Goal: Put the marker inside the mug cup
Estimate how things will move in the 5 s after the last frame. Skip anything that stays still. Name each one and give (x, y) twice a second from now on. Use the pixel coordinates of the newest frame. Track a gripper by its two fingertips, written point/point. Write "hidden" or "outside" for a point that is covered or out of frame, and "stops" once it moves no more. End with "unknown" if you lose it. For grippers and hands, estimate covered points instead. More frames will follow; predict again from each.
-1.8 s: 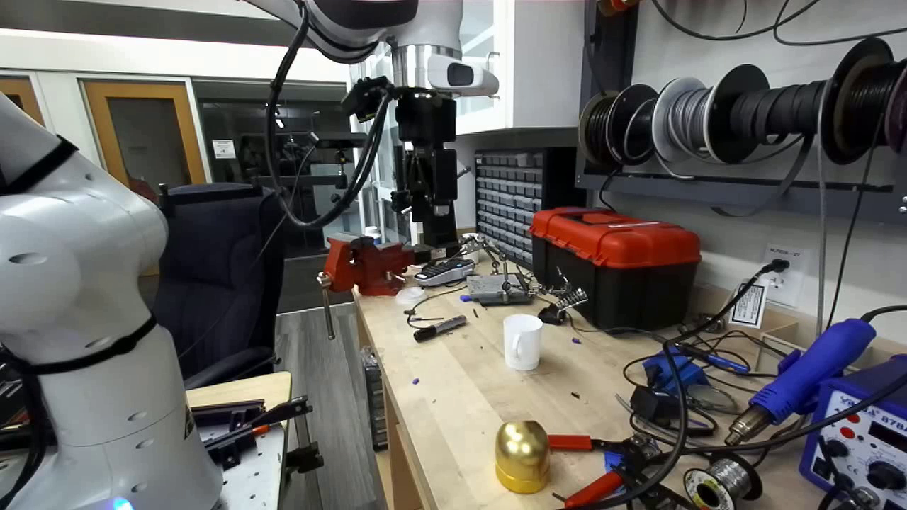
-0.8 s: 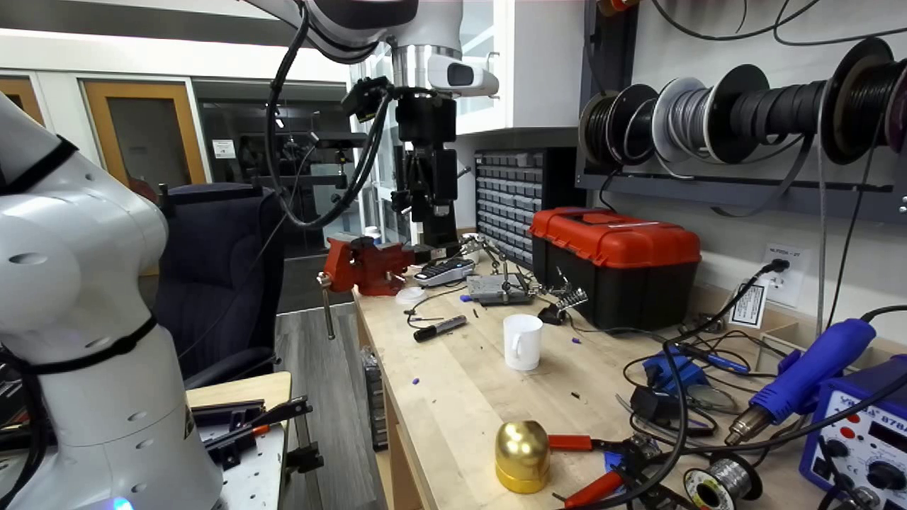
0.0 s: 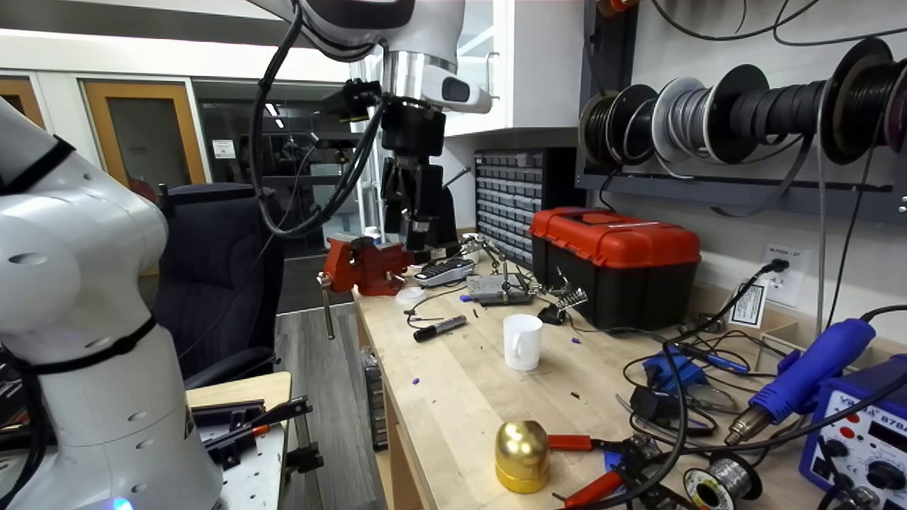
gripper: (415, 249)/(394, 234) (403, 254)/(381, 237) (388, 256)/(365, 236) (388, 257)/(365, 237) (378, 268)/(354, 246) (331, 279)/(307, 250) (320, 280)/(297, 249) stops

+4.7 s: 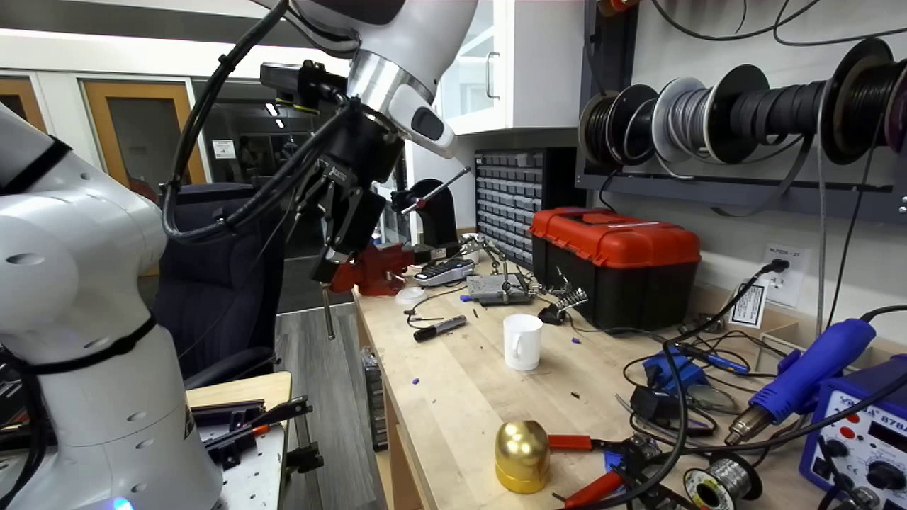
gripper: (320, 280)/(297, 249) (320, 281)/(297, 249) (335, 292)/(311, 260) (386, 310)/(354, 281) (438, 297)/(401, 275) (461, 282)/(424, 264) (459, 276)/(425, 260) (448, 280)/(417, 265) (449, 282)/(417, 268) (452, 278)/(421, 268) (450, 282)/(425, 272)

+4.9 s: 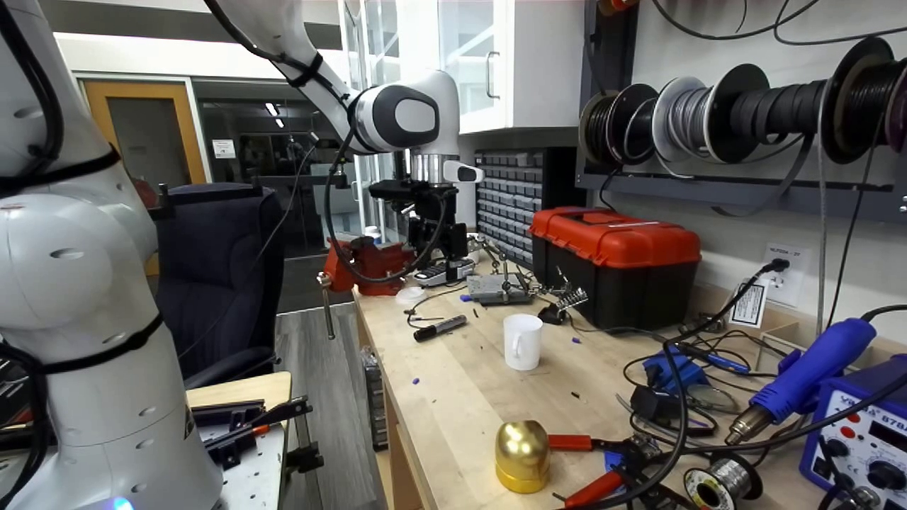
black and gray marker: (441, 329) (441, 329) (441, 329) (441, 329) (441, 329) (441, 329) (441, 328) (445, 322) (449, 316) (469, 293) (489, 268)
gripper: (451, 279)/(424, 270) (446, 293)/(422, 282) (439, 306)/(417, 294) (432, 317)/(410, 304) (432, 327)/(409, 315) (437, 332)/(412, 320) (432, 334)/(416, 326) (430, 334)/(423, 330) (442, 324)/(435, 321) (461, 302)/(453, 299) (481, 278)/(472, 275)

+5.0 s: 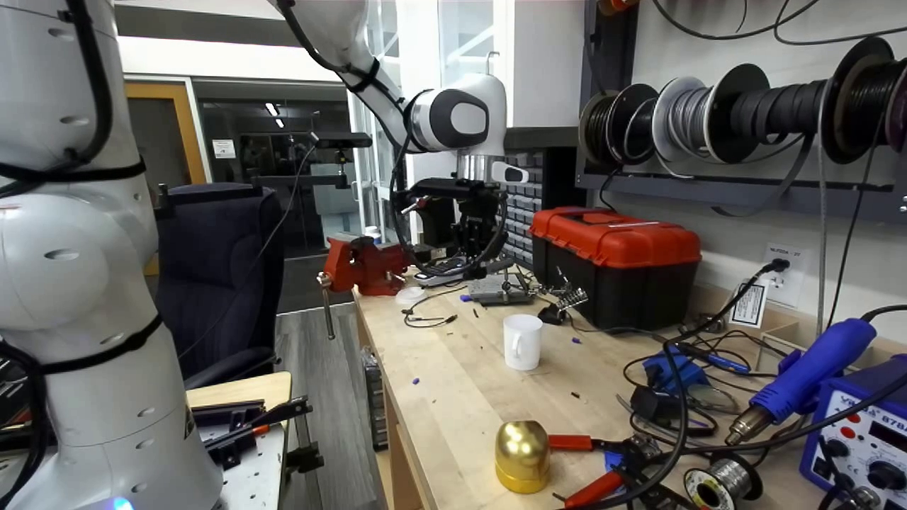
black and gray marker: (489, 268) (485, 256) (483, 248) (488, 266) (493, 285) (499, 300) (505, 305) (510, 311) (517, 329) stops
gripper: (481, 278)/(472, 275) (477, 262)/(468, 259) (464, 261)/(454, 258) (460, 290)/(451, 285) (483, 300)/(472, 296) (499, 301)/(487, 298) (505, 304)/(493, 301) (506, 303)/(493, 300) (515, 300)/(487, 294) (532, 291)/(484, 282) (535, 280)/(488, 271)

